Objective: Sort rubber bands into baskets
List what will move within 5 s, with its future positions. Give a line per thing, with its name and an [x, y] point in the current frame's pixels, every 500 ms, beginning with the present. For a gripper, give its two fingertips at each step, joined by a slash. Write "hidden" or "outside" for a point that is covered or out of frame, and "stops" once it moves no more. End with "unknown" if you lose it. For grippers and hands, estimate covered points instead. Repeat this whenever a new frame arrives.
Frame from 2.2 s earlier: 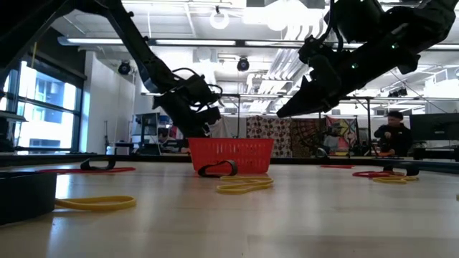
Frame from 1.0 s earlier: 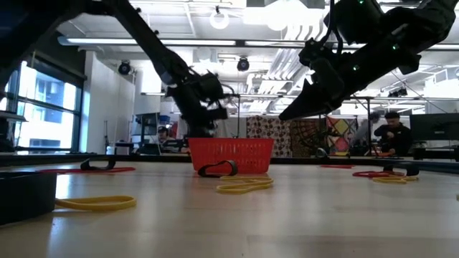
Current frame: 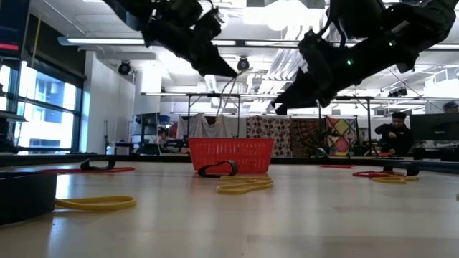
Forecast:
yellow rubber band: [229, 95] [251, 64] [262, 44] [264, 37] [276, 47] [290, 62] [314, 72] [362, 66] hidden hidden hidden
robot's left gripper: [236, 75]/[236, 75] [251, 53]/[251, 53] [261, 25]/[261, 25] [263, 14]/[263, 14] [270, 20]/[270, 20] [269, 25]/[270, 20] [269, 27]/[270, 18] [266, 23]/[266, 14] [252, 36]/[250, 27] stops
robot's right gripper: [272, 106]/[274, 108] [263, 73]/[267, 78] [258, 38]/[261, 50] [252, 25]/[254, 36] [253, 31]/[254, 35] [257, 45]/[257, 45] [293, 46]/[293, 46] [371, 31]/[371, 31] outside outside outside

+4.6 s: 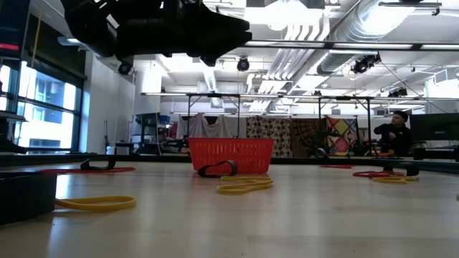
black band loop: [401, 170] [401, 170] [401, 170] [401, 170] [401, 170] [401, 170] [402, 170] [401, 163] [391, 138] [372, 105] [361, 97]
yellow rubber band: [395, 178] [395, 178] [395, 178] [395, 178] [395, 178] [395, 178] [395, 178] [396, 176] [390, 162] [380, 145] [370, 138]
robot's left gripper: [252, 36]/[249, 26] [252, 36]/[249, 26] [252, 35]/[249, 26] [252, 36]/[249, 26] [252, 39]/[250, 30] [251, 45]/[249, 37] [251, 48]/[249, 39] [251, 49]/[249, 40] [250, 55]/[248, 47] [249, 60]/[247, 51] [248, 64]/[246, 56]
robot's right gripper: outside outside outside [452, 54]/[450, 56] [392, 134]/[393, 134] [394, 160]/[404, 160] [399, 171]/[409, 172] [402, 163]/[404, 163] [396, 148]/[396, 148] [371, 101]/[371, 101] [360, 101]/[360, 101]

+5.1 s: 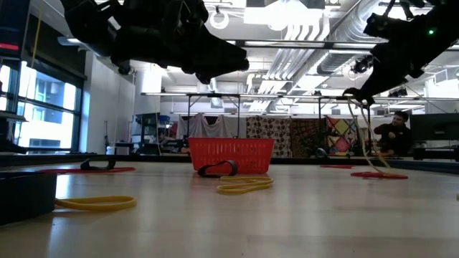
black band loop: [359, 97] [353, 87] [352, 88] [366, 122] [392, 156] [395, 165] [394, 166] [392, 168] [382, 150] [380, 142] [399, 142]
yellow rubber band: [369, 138] [346, 124] [346, 128] [369, 148] [385, 164] [389, 168] [391, 168] [392, 168] [384, 156] [382, 150] [398, 152]
robot's right gripper: [357, 98]/[357, 98] [352, 86]/[352, 86] [351, 88]/[351, 88] [365, 124]/[365, 124] [393, 166]/[394, 166] [398, 172]/[403, 170] [414, 163]/[418, 159] [404, 166]/[407, 164] [397, 156]/[397, 156] [368, 119]/[368, 119] [397, 133]/[397, 133]

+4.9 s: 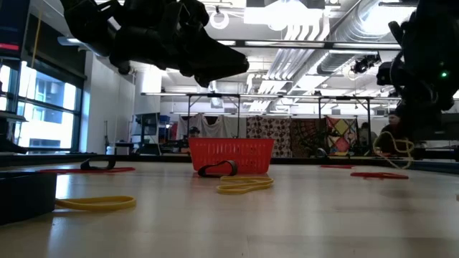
black band loop: [396, 140] [411, 151] [408, 155] [384, 135] [366, 114] [356, 101] [355, 106] [349, 106] [329, 107] [293, 118] [260, 114]
yellow rubber band: [394, 150] [413, 158] [408, 159] [387, 152] [374, 145] [384, 174] [387, 174] stops
robot's left gripper: [247, 68]/[245, 60] [247, 68]/[245, 59] [247, 68]/[245, 59] [247, 68]/[245, 59] [247, 68]/[244, 60] [247, 68]/[244, 60] [247, 68]/[245, 60] [246, 72]/[245, 68] [245, 73]/[245, 70] [240, 82]/[239, 83] [228, 94]/[229, 97]
robot's right gripper: [396, 135]/[396, 135] [420, 147]/[420, 147] [417, 144]/[417, 144] [383, 119]/[383, 119] [359, 98]/[359, 98] [360, 97]/[360, 97] [361, 100]/[361, 100] [357, 106]/[357, 106] [339, 97]/[339, 97] [303, 125]/[303, 125] [262, 112]/[262, 112]

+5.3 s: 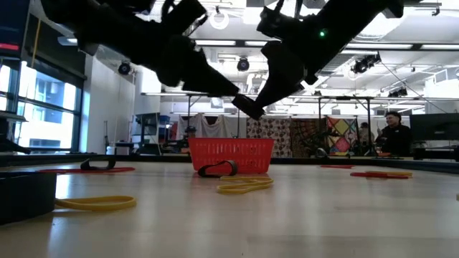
black band loop: [248, 106] [249, 105] [250, 105] [247, 105] [209, 83] [37, 76] hidden hidden hidden hidden hidden
robot's left gripper: [236, 91]/[238, 93] [238, 104]/[241, 108] [240, 105]/[240, 105] [236, 105]/[236, 105] [197, 80]/[197, 80] [10, 47]/[10, 47] outside outside outside outside [126, 59]/[126, 59]
robot's right gripper: [255, 107]/[255, 107] [254, 105]/[254, 105] [254, 105]/[254, 105] [254, 102]/[257, 101] [271, 107]/[271, 106] [270, 106]/[270, 106] [269, 106]/[269, 106] [269, 106]/[269, 106] [269, 108]/[269, 108] [263, 121]/[263, 121] [254, 125]/[254, 125]

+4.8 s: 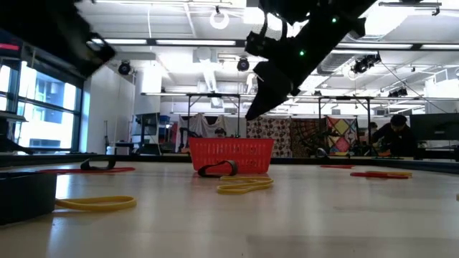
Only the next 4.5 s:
red rubber band: [337, 166] [337, 166] [337, 166] [337, 166] [335, 166] [334, 166] [333, 166] [332, 166] [331, 166] [322, 155]
robot's left gripper: [80, 64]/[80, 64] [166, 40]/[166, 40] [184, 35]/[184, 35] [183, 42]/[183, 42] [182, 45]/[182, 45] [183, 53]/[183, 53] [183, 52]/[183, 52] [183, 54]/[183, 54] stops
robot's right gripper: [247, 119]/[247, 119] [280, 122]/[280, 122] [323, 133]/[323, 133] [338, 158]/[348, 156] [340, 168]/[348, 166] [319, 149]/[319, 149] [320, 135]/[321, 135] [333, 164]/[341, 162] [332, 168]/[332, 168] [307, 138]/[307, 138]

